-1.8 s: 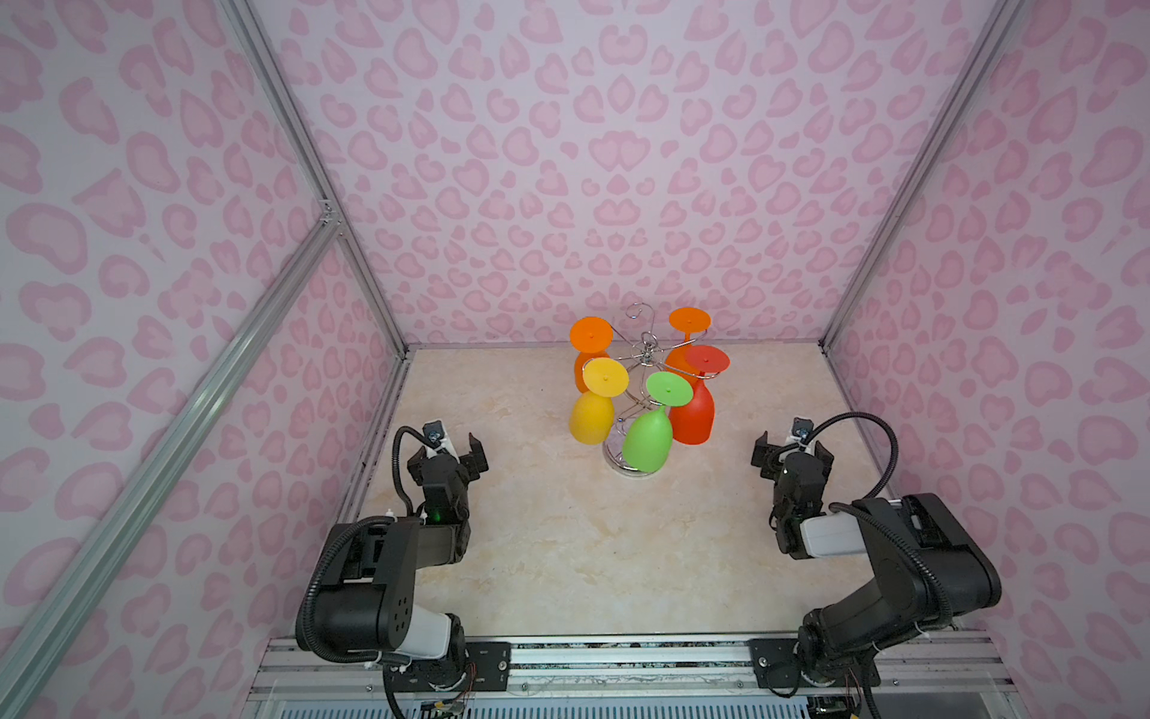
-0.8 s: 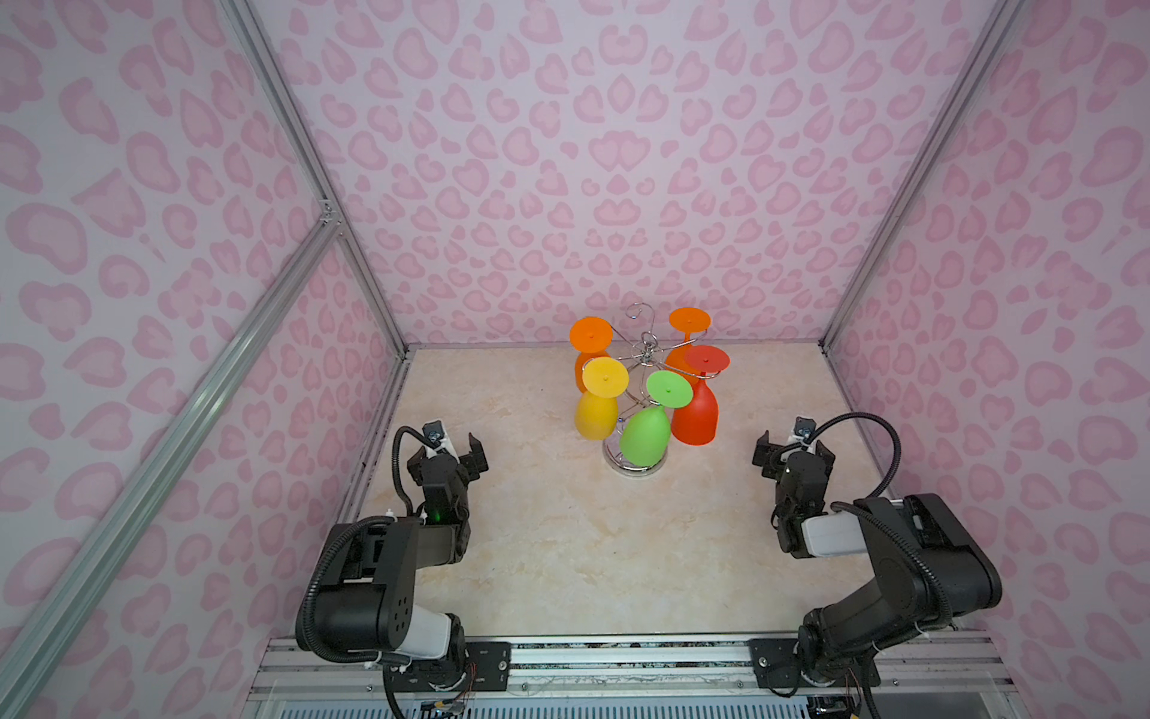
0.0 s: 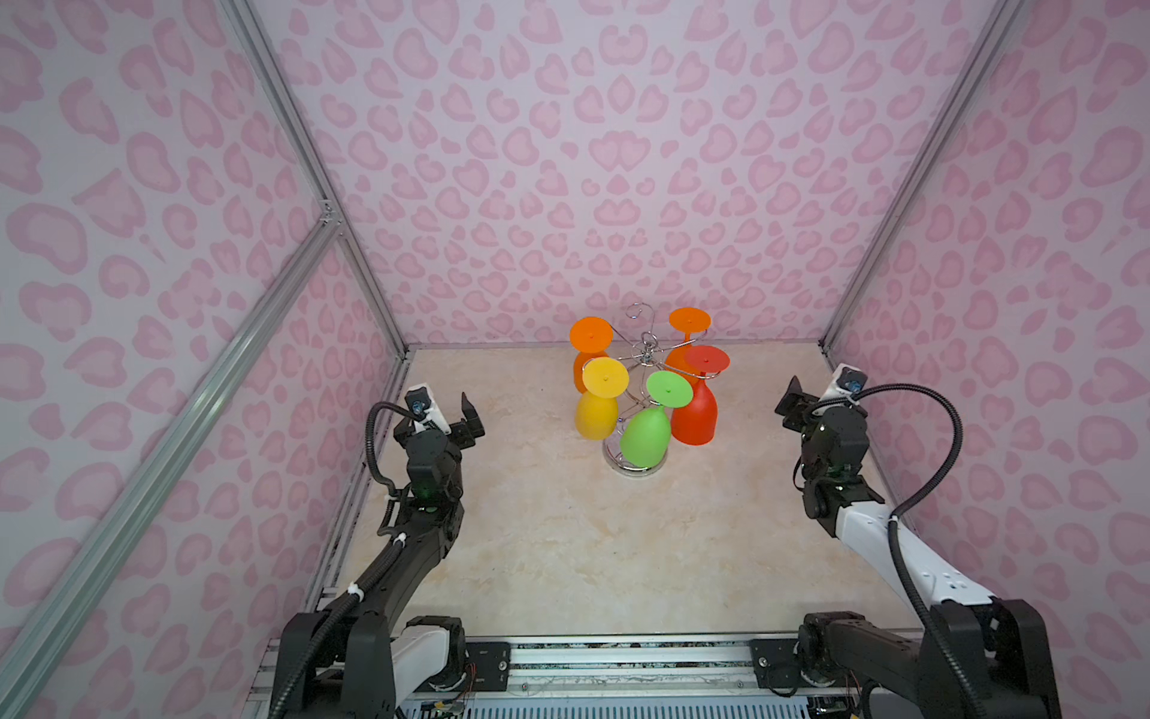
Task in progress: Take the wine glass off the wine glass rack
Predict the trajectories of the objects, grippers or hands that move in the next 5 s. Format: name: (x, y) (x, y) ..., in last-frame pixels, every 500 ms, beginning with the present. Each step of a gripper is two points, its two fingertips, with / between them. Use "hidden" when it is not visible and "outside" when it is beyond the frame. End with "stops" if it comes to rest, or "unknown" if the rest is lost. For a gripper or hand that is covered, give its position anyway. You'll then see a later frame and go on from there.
robot's left gripper: (416, 408)/(465, 395) (465, 386)/(506, 378) (481, 391)/(520, 385) stops
robot's right gripper: (794, 378)/(839, 393) (783, 303)/(807, 322) (730, 299)/(735, 318) (703, 301)/(708, 315) (699, 306)/(703, 314) (697, 310)/(698, 312) (698, 309)/(698, 310) (709, 308)/(709, 308) (714, 311)/(714, 311) (704, 314)/(704, 315) (692, 303)/(692, 303)

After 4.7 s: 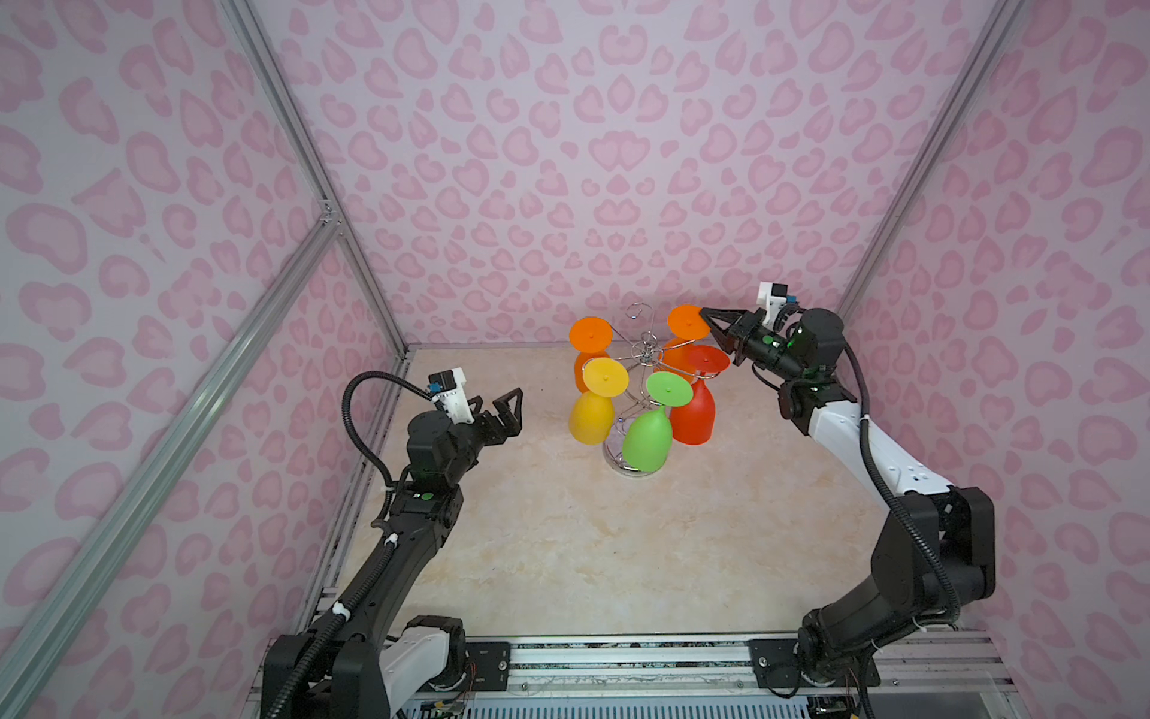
orange wine glass: (681, 343) (676, 333) (692, 318) (724, 291) (713, 282) (668, 311) (655, 319) (646, 327) (649, 341) (659, 383) (653, 456)
robot's left gripper: (482, 398)/(520, 392) (482, 398)/(520, 392) (479, 396)/(518, 391) (487, 360)/(524, 363) (589, 333)/(609, 353) (618, 327)/(624, 350) (619, 326)/(620, 342) (616, 343)/(616, 348) (610, 358)/(609, 360) (629, 396)/(630, 399) (656, 489)/(656, 492)
robot's right gripper: (701, 311)/(701, 312) (689, 299)/(689, 300) (724, 286)/(724, 287) (797, 257)/(797, 258) (764, 261)/(764, 261) (731, 290)/(730, 290) (724, 296)/(724, 296) (726, 291)/(724, 291) (742, 292)/(718, 295) (803, 295)/(819, 306) (797, 356)/(821, 372)

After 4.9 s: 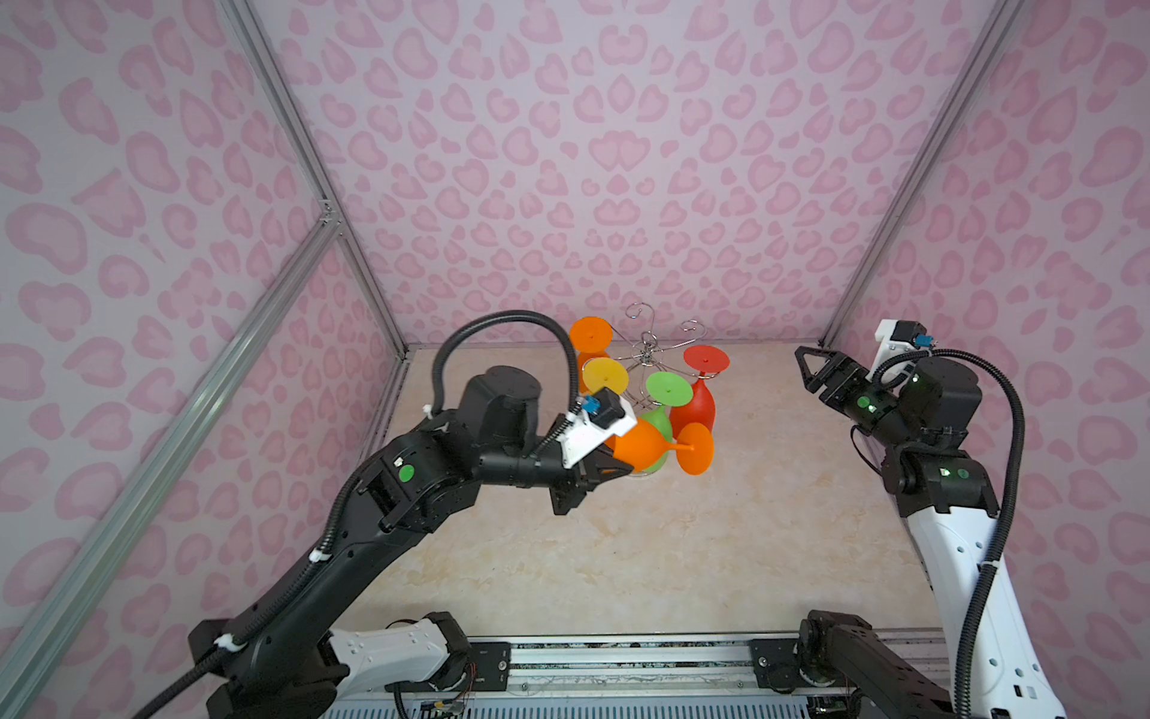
orange wine glass: (654, 448) (647, 509) (638, 521) stops
robot's left gripper: (636, 470)/(637, 473) (641, 519)/(641, 522) (641, 531)/(642, 534) (641, 538)/(642, 541) (640, 528)/(644, 542) (636, 499)/(645, 528) (572, 440)/(598, 477) (477, 392)/(528, 406) stops
robot's right gripper: (799, 351)/(823, 367) (789, 367)/(813, 385) (785, 377)/(809, 395) (784, 380)/(807, 399) (783, 381)/(805, 399) (781, 380)/(802, 398) (773, 362)/(785, 380) (725, 347)/(736, 362) (708, 343)/(716, 354) stops

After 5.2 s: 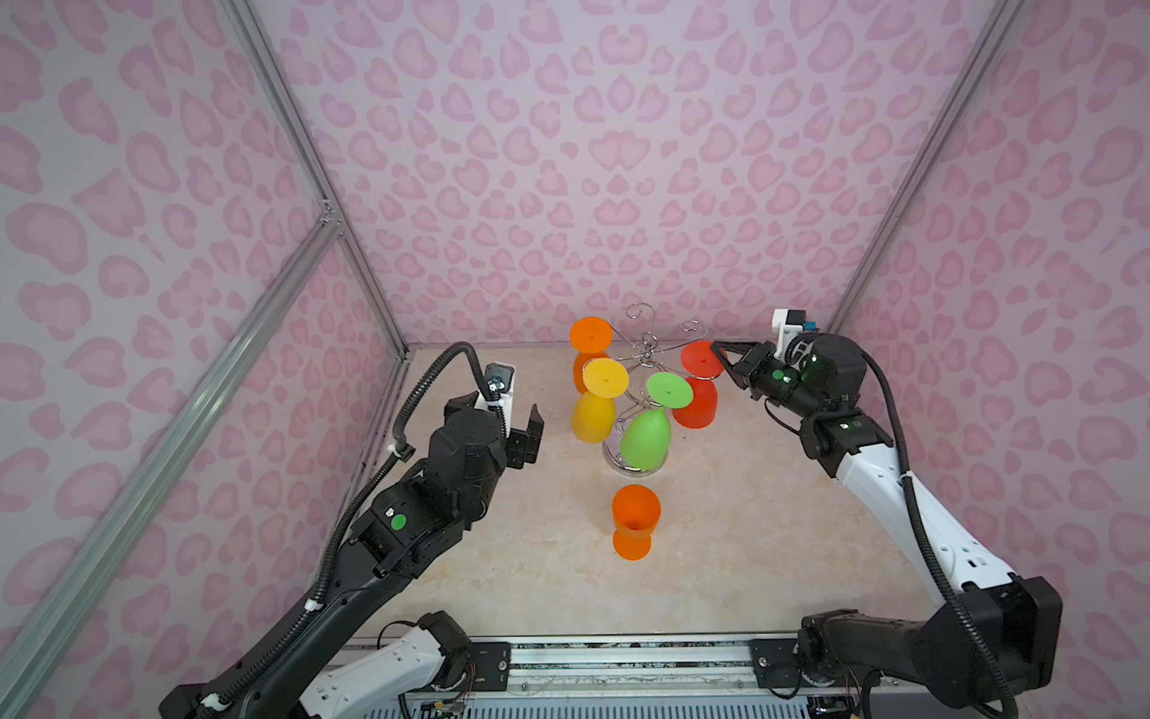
red wine glass: (697, 386) (695, 385) (703, 381) (706, 387) (690, 392) (683, 386) (683, 381) (690, 376) (698, 371) (723, 366) (780, 354)
robot's right gripper: (712, 346)/(713, 346) (712, 345)/(712, 345) (725, 340)/(725, 340) (731, 347)/(731, 348) (709, 351)/(708, 351) (697, 341)/(697, 342) (695, 336)/(695, 336) (700, 333)/(700, 333) (707, 329)/(707, 329) (723, 326)/(724, 326) (812, 323)/(813, 323)

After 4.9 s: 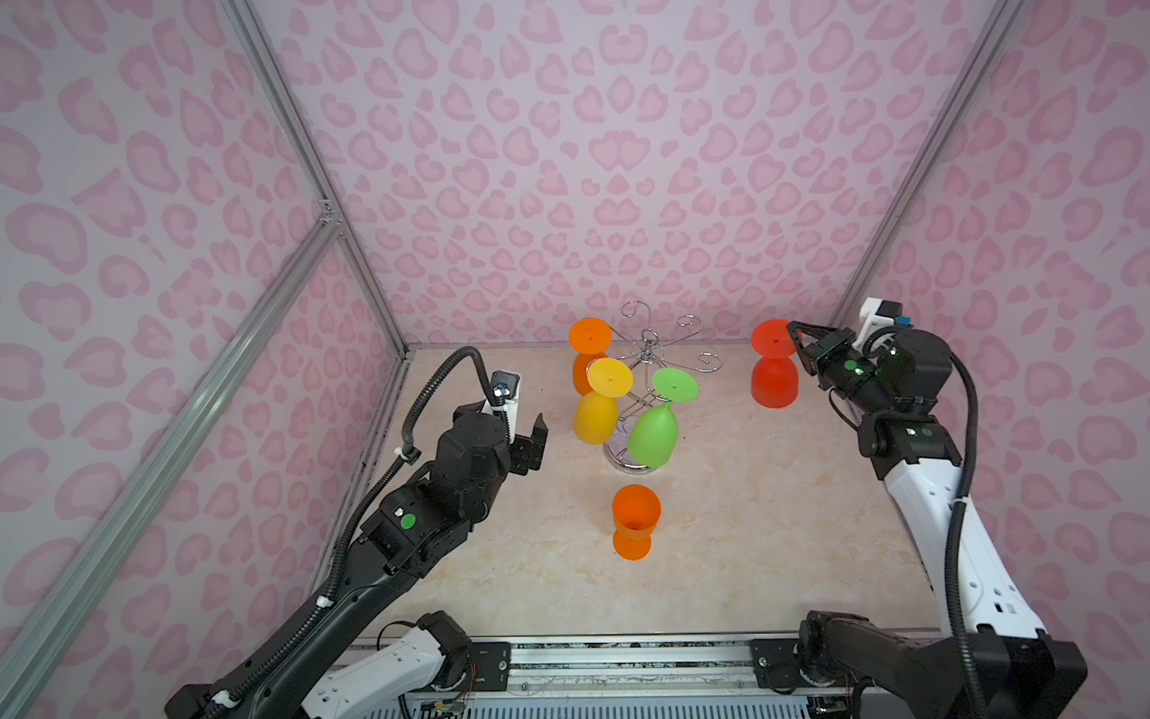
red wine glass: (774, 365) (805, 309) (716, 309) (662, 324) (647, 330) (638, 337) (618, 356) (560, 422) (531, 489) (551, 511) (561, 515)
robot's left gripper: (488, 403)/(539, 415) (543, 381)/(586, 403) (593, 355)/(608, 389) (610, 328)/(608, 353) (611, 339)/(606, 352) (609, 354)/(608, 356) (600, 391)/(600, 393) (541, 452)/(542, 454) (522, 500)/(524, 501) (554, 524)/(555, 526) (564, 524)/(566, 526)
robot's right gripper: (790, 324)/(790, 325) (857, 281)/(857, 281) (778, 282)/(777, 282) (731, 299)/(730, 299) (717, 301)/(716, 301) (709, 296)/(701, 297) (753, 291)/(754, 299) (786, 341)/(807, 356) (779, 341)/(797, 357) stops

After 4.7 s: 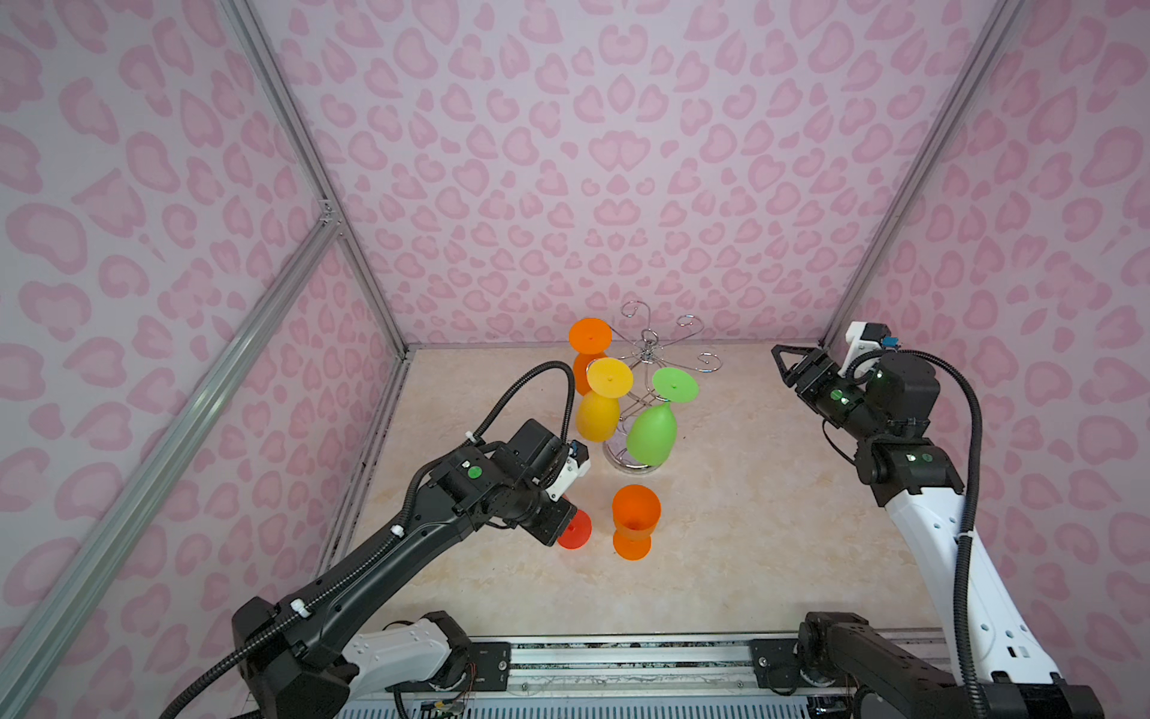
robot's left gripper: (564, 522)/(566, 523) (564, 525)/(566, 527) (566, 526)/(569, 528) (566, 505)/(586, 518) (536, 468)/(567, 488) (492, 415)/(538, 428) stops
robot's right gripper: (775, 348)/(792, 365) (782, 349)/(799, 366) (781, 353)/(798, 370) (786, 357)/(802, 373) (753, 359)/(764, 373) (685, 376)/(697, 388) (679, 375)/(685, 382) (681, 376)/(681, 377) (686, 373)/(686, 373) (695, 371)/(695, 371) (686, 375)/(686, 375)

